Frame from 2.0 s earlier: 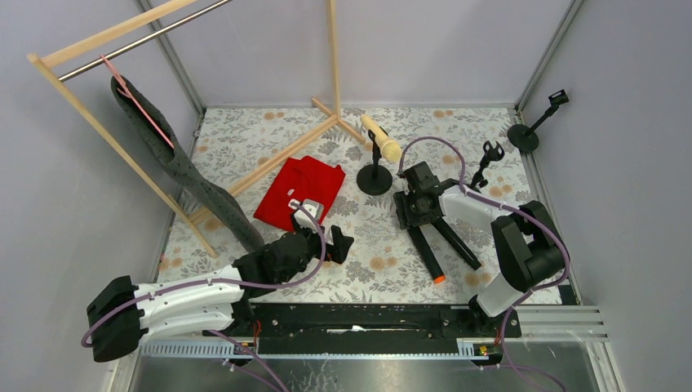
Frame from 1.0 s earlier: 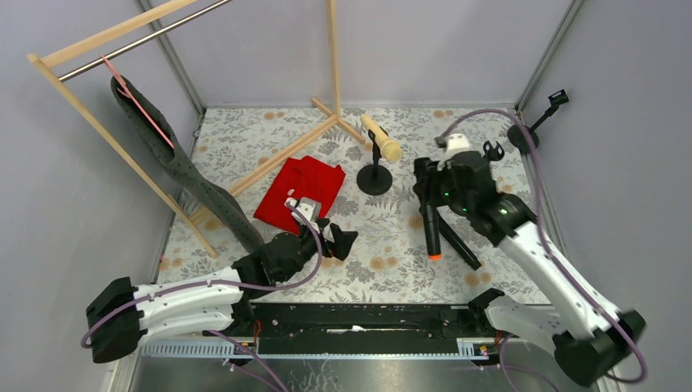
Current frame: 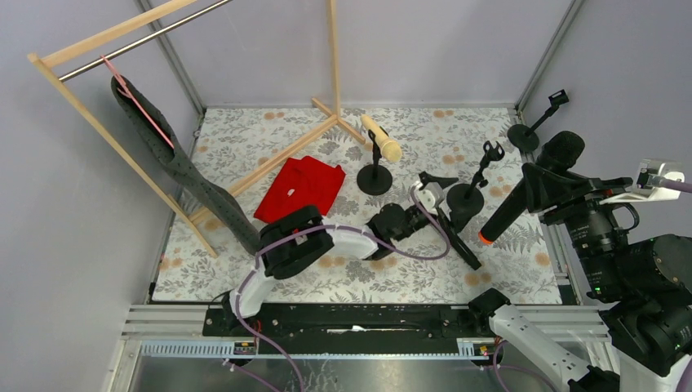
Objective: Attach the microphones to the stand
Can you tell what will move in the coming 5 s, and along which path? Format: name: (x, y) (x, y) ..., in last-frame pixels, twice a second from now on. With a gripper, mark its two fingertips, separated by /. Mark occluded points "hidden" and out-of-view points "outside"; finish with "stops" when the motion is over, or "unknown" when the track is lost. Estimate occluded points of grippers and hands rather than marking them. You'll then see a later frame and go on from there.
black microphone with orange end: (530, 188) (529, 189) (526, 197) (520, 201) (515, 199) (529, 193) (542, 194) (457, 182) (411, 178) (400, 182) (389, 186)
black microphone stand with forked clip: (475, 182) (475, 182) (475, 182) (474, 182) (474, 181) (476, 178) (433, 206) (385, 228) (362, 241) (362, 245) (363, 247)
robot's left gripper: (459, 179)/(480, 206) (471, 159)/(490, 184) (480, 148)/(499, 168) (489, 158)/(494, 164) (489, 159)/(494, 164) (496, 155)/(501, 162) (452, 178)/(456, 186) (392, 216)/(396, 223) (371, 220)/(376, 227) (373, 224)/(377, 231) (376, 224)/(380, 230)
robot's right gripper: (526, 161)/(543, 161) (524, 164)/(541, 163) (519, 172)/(536, 170) (515, 175)/(531, 174) (511, 176)/(528, 175) (525, 169)/(539, 163) (541, 174)/(555, 165) (443, 165)/(453, 153) (405, 164)/(411, 150) (391, 173)/(393, 158) (385, 178)/(385, 163)

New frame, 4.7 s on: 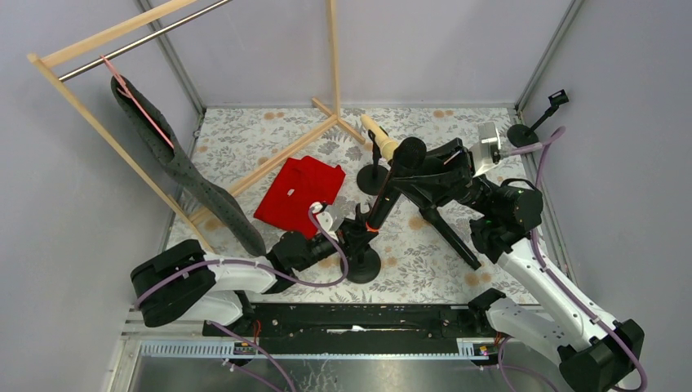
black microphone with orange end: (394, 184) (384, 188) (382, 188) (382, 195) (387, 201) (394, 205) (400, 209) (395, 205) (389, 200) stops
robot's right gripper: (390, 177)/(391, 161) (379, 181)/(379, 166) (374, 181)/(375, 165) (375, 186)/(375, 169) (390, 208)/(386, 189) (399, 212)/(394, 192) (397, 211)/(393, 191) (382, 202)/(381, 183) (377, 197)/(376, 179) (377, 196)/(377, 177) (381, 201)/(382, 181)

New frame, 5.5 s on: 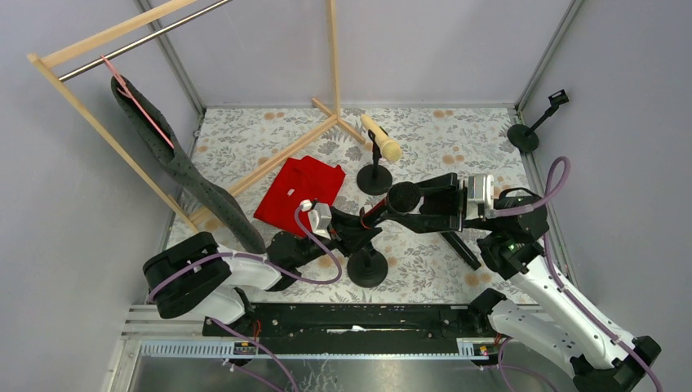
black microphone with orange end: (389, 205) (384, 210) (382, 214) (380, 217) (379, 220) (377, 222) (372, 223) (369, 223) (366, 222) stops
robot's right gripper: (382, 208)/(384, 187) (375, 215)/(378, 194) (372, 219)/(374, 198) (370, 224)/(372, 203) (372, 228)/(373, 208) (366, 230)/(367, 210) (361, 230)/(362, 210) (358, 229)/(359, 209) (355, 227)/(356, 208) stops

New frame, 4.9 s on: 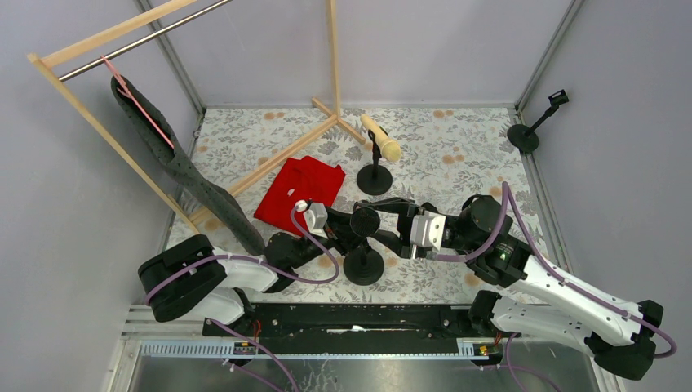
black microphone with orange end: (363, 220) (362, 218) (361, 217) (359, 215) (357, 213) (356, 213) (355, 212) stops

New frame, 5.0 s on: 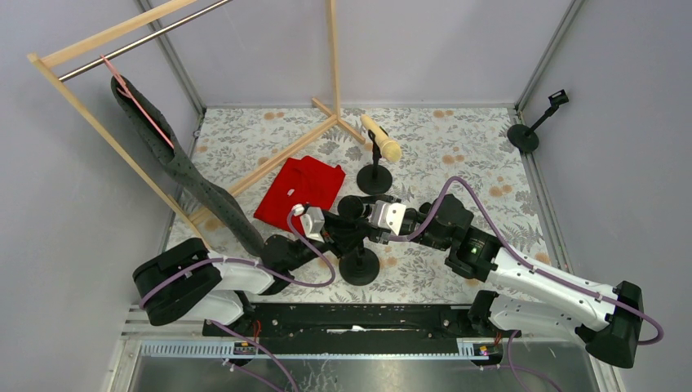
black microphone with orange end: (350, 211) (350, 211) (357, 214) (359, 220) (360, 223) (361, 213) (361, 198) (364, 162) (359, 157) stops
black microphone stand with forked clip: (357, 249) (357, 249) (358, 251) (360, 254) (361, 257) (359, 243) (356, 224) (360, 194) stops
robot's left gripper: (370, 221)/(374, 228) (370, 221)/(374, 228) (372, 225)/(376, 232) (375, 229)/(377, 237) (376, 232)/(378, 240) (375, 232)/(378, 240) (369, 198)/(373, 205) (369, 162)/(373, 168) (362, 157)/(370, 167) (342, 158)/(359, 175) (308, 171)/(330, 179)
robot's right gripper: (347, 216)/(352, 200) (347, 216)/(352, 200) (352, 220)/(356, 204) (354, 226)/(357, 208) (361, 241)/(365, 213) (380, 233)/(389, 202) (395, 235)/(409, 206) (408, 235)/(424, 208) (410, 233)/(426, 207) (416, 220)/(436, 200) (441, 192)/(465, 187)

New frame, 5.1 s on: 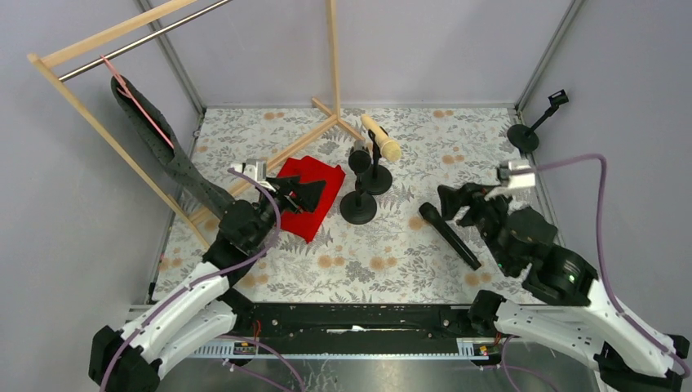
black microphone stand with square clip: (535, 125) (535, 125) (535, 125) (535, 125) (535, 125) (535, 125) (535, 123) (535, 122) (536, 117) (537, 106) (538, 95)
robot's left gripper: (301, 176)/(325, 180) (288, 199)/(317, 204) (277, 206)/(308, 212) stops
robot's right gripper: (438, 185)/(464, 182) (466, 145)/(492, 153) (493, 148)/(515, 162) (513, 142)/(532, 156) (518, 136)/(536, 151) (530, 127)/(546, 141) (533, 113)/(549, 127) (531, 112)/(545, 124) (536, 120)/(538, 122) (534, 118)/(536, 120) (543, 90)/(546, 92)

